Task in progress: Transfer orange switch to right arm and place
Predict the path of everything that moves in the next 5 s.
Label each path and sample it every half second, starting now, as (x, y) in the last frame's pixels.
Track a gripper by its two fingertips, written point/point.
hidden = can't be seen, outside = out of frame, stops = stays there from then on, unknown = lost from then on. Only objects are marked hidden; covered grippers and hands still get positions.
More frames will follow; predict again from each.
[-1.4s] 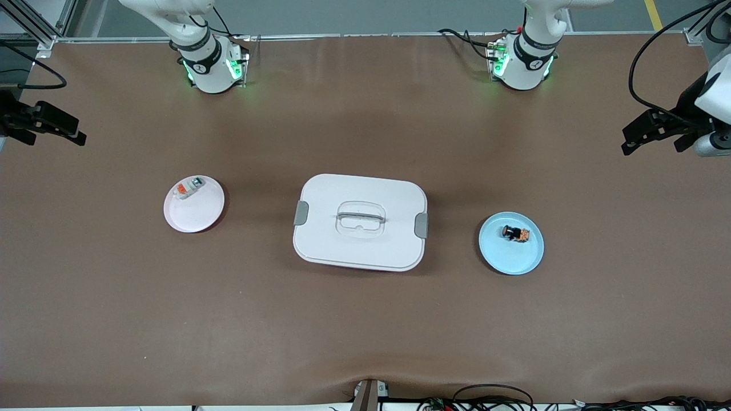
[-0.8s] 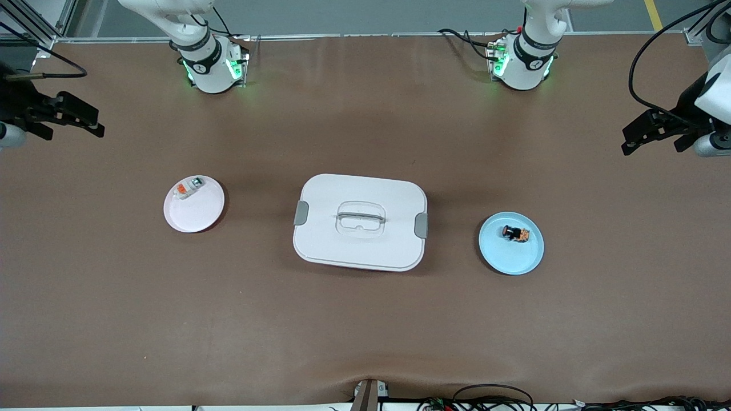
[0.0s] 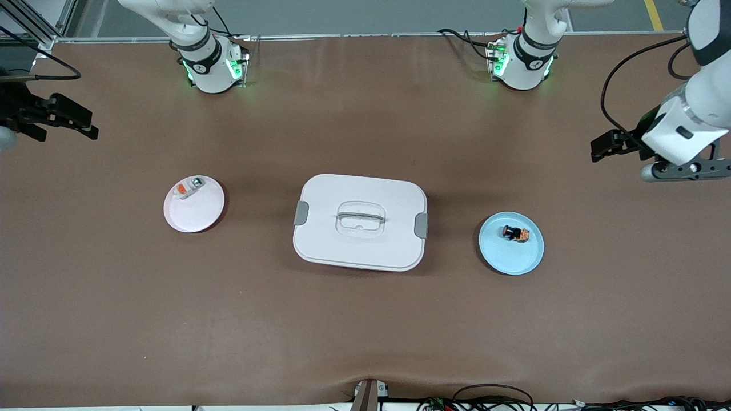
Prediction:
robot's left gripper: (594, 158)/(638, 156) (571, 174)/(612, 175) (547, 189)/(584, 192) (528, 207)/(562, 214) (521, 218)/(553, 227) (512, 223)/(543, 230) (508, 223)/(537, 231) (506, 222)/(535, 231) (505, 224)/(533, 233) (503, 228)/(532, 237) (502, 229)/(530, 238)
robot's right gripper: (47, 137)/(95, 135) (27, 141)/(77, 141) (23, 141)/(73, 143) (29, 143)/(78, 143) (51, 141)/(97, 140) (54, 111)/(100, 108) (26, 111)/(69, 110) outside/(35, 143) outside/(45, 163) outside/(45, 174) (4, 167)/(54, 171)

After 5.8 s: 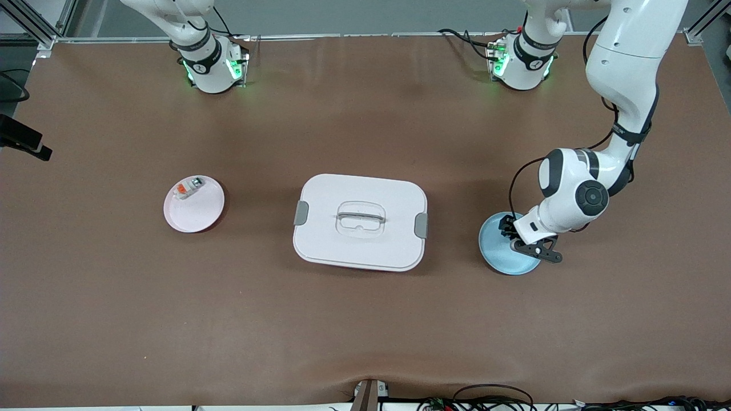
orange and black switch: (516, 234) (517, 233) (523, 224) (528, 210) (533, 196) (520, 183) (478, 176) (435, 168) (386, 164) (352, 155) (341, 148)
robot's left gripper: (504, 232)/(526, 239) (507, 234)/(529, 240) (513, 227)/(535, 230) (527, 206)/(551, 206) (528, 192)/(551, 183) (519, 198)/(533, 177) (479, 194)/(487, 168) (430, 194)/(431, 164) (383, 193)/(382, 163) (347, 182)/(348, 153) (336, 175)/(338, 147)
robot's right gripper: outside/(48, 156) (1, 150)/(50, 153) (26, 151)/(75, 150) (28, 152)/(77, 151) (29, 154)/(78, 154) (29, 155)/(77, 155) (39, 153)/(86, 153) (41, 158)/(88, 157) (40, 158)/(86, 157) (49, 158)/(95, 157) (103, 160)/(138, 157)

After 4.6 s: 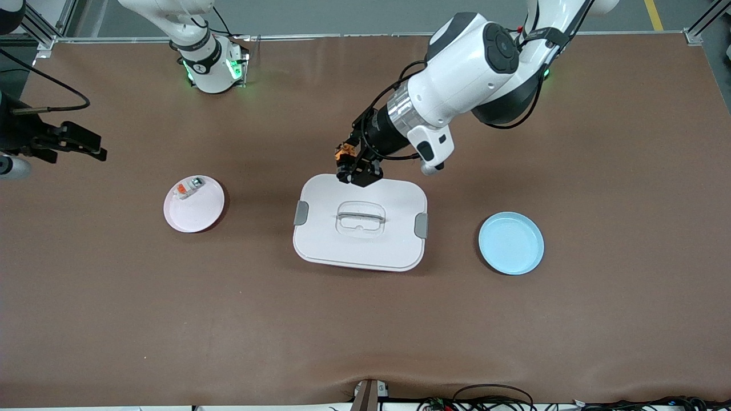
orange and black switch: (345, 152) (339, 147) (339, 150) (340, 150) (340, 150) (340, 150) (340, 150) (340, 150) (339, 153) (295, 169) (242, 187)
robot's left gripper: (343, 180)/(343, 151) (336, 174)/(337, 146) (337, 176)/(338, 148) (337, 177)/(338, 148) (338, 177)/(339, 149) (338, 177)/(339, 149) (338, 178)/(339, 149) (339, 177)/(340, 148) (343, 183)/(344, 145) (357, 194)/(356, 156) (386, 198)/(387, 162)
robot's right gripper: (57, 159)/(103, 156) (123, 163)/(153, 159) (186, 149)/(202, 140) (265, 139)/(288, 126) (312, 160)/(338, 150) (327, 168)/(352, 160) (344, 168)/(356, 165) (346, 167)/(357, 165) (346, 167)/(356, 165) (298, 186)/(311, 178) (227, 211)/(236, 198)

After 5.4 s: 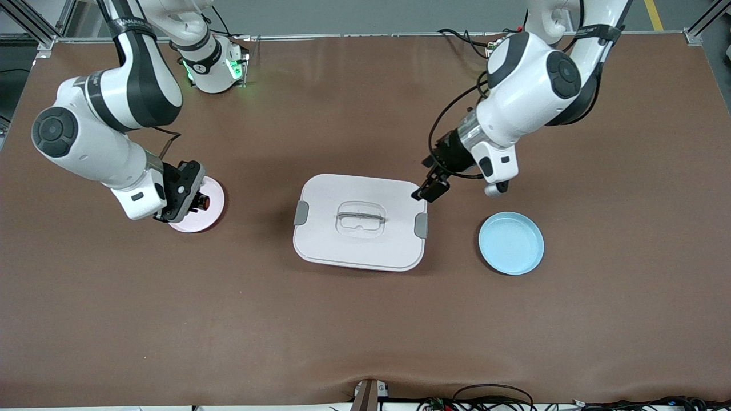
robot's left gripper: (414, 197)/(423, 166) (456, 197)/(479, 179) (502, 199)/(532, 192) (557, 204)/(591, 203) (601, 196)/(640, 195) (618, 187)/(661, 185) (620, 185)/(663, 184) (612, 187)/(655, 185) (617, 187)/(661, 185) (631, 159)/(678, 157) (634, 141)/(682, 139)
robot's right gripper: (195, 211)/(202, 197) (180, 212)/(185, 200) (190, 209)/(195, 198) (193, 208)/(199, 197) (194, 212)/(200, 202) (198, 213)/(203, 203) (196, 217)/(203, 203) (198, 223)/(212, 197) (201, 213)/(219, 188) (184, 206)/(211, 188) (155, 191)/(187, 180)

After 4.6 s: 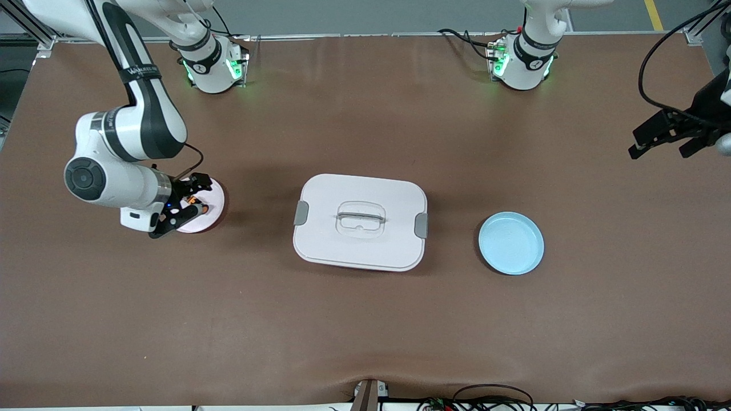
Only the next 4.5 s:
robot's left gripper: (633, 155)/(680, 153) (633, 140)/(681, 139) (631, 131)/(679, 130) stops
robot's right gripper: (179, 204)/(207, 188) (150, 189)/(183, 179) (117, 179)/(153, 179) (103, 172)/(142, 172) (79, 177)/(121, 178) (74, 173)/(114, 173) (60, 157)/(101, 158) (57, 153)/(101, 153) (72, 153)/(117, 151) (74, 154)/(119, 152)

